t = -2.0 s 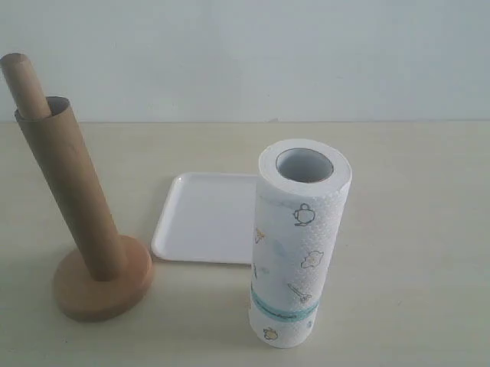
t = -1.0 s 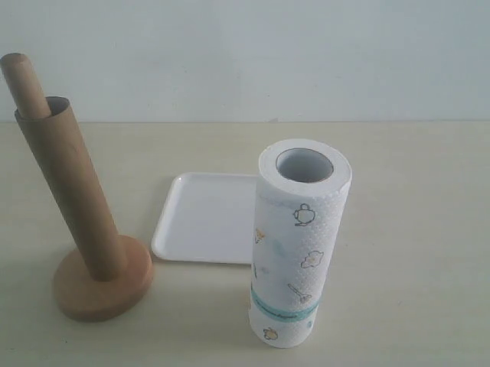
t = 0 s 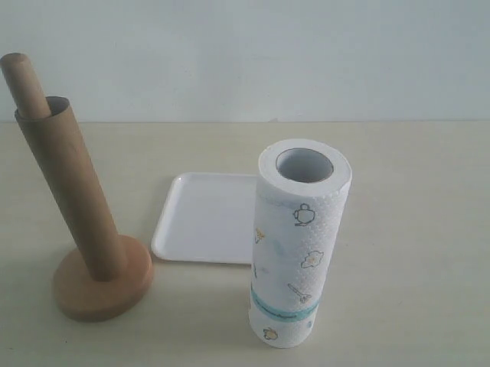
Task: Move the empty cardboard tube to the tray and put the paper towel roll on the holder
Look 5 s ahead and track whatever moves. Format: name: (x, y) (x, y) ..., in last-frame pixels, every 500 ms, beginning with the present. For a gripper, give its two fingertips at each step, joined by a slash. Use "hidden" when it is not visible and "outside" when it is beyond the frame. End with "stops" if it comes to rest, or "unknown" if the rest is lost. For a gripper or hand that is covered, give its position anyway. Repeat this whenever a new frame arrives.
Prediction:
brown cardboard tube: (74, 189) (74, 189) (74, 189) (74, 189) (74, 189) (59, 166) (37, 131) hidden (117, 27) (169, 93) (184, 130)
robot's left gripper: outside outside (19, 182)/(23, 183) (27, 185)/(86, 203) (50, 143)/(103, 156) (48, 145)/(88, 152) outside outside outside (188, 46)/(219, 79) (191, 85)/(209, 125)

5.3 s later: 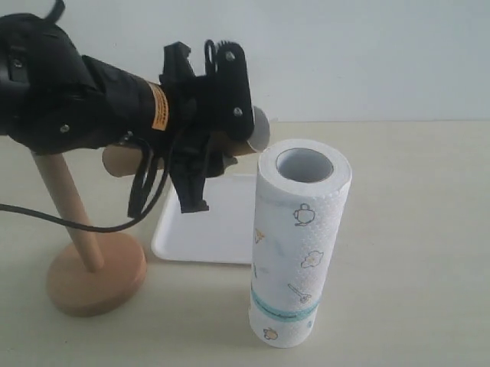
brown cardboard tube: (186, 145) (188, 159) (201, 162) (196, 156) (193, 145) (196, 126) (204, 151) (200, 160) (198, 179) (202, 185) (207, 178)
robot's left gripper: (224, 117)/(228, 161) (223, 146)/(215, 186) (248, 146)/(240, 187) (245, 163)/(236, 202) (232, 127)/(228, 165) (238, 103)/(240, 140) (240, 121)/(249, 155) (240, 133)/(244, 168) (238, 155)/(242, 189) (244, 156)/(248, 196) (210, 141)/(212, 153)

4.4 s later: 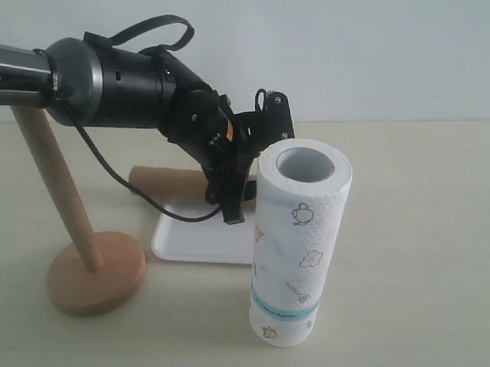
brown cardboard tube: (201, 187) (206, 180) (211, 173) stops
robot's left gripper: (244, 156)/(249, 196) (214, 136)/(215, 158) (208, 124)/(209, 127) outside outside outside outside outside outside outside outside

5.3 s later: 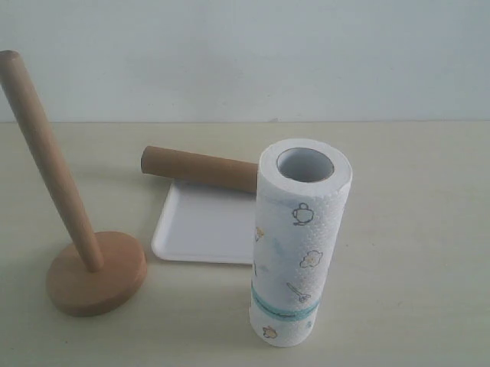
robot's right gripper: outside outside outside outside outside outside outside (437, 249)/(439, 248) (285, 356)/(349, 272) (296, 279)/(372, 205) (279, 254)/(357, 198)

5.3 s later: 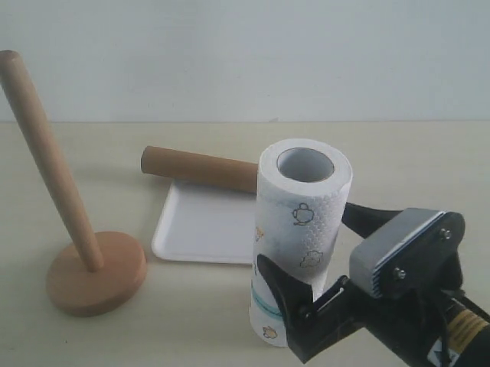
white printed paper towel roll: (296, 241) (289, 239) (252, 209) (159, 124) (66, 39) (22, 14) (19, 39) (24, 73) (59, 135) (71, 168) (73, 187)
wooden paper towel holder: (74, 215) (74, 215) (74, 215) (74, 215) (74, 215) (74, 215) (74, 214) (75, 213) (81, 210) (84, 210) (84, 214)
robot's right gripper: (261, 259)/(336, 208) (224, 257)/(287, 213) (239, 186)/(300, 162) outside outside outside outside outside/(25, 24) (29, 128)/(95, 105) (22, 164)/(86, 137) (30, 185)/(96, 156)

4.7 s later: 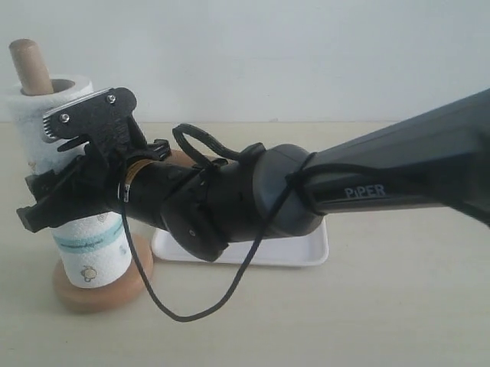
white printed paper towel roll: (74, 181) (72, 191) (77, 193) stops
robot's right gripper: (31, 181)/(92, 153) (24, 193)/(106, 159) (11, 174)/(108, 141) outside/(96, 158) (125, 137)/(130, 134) (213, 130)/(215, 129) (478, 132)/(480, 131) outside outside outside outside

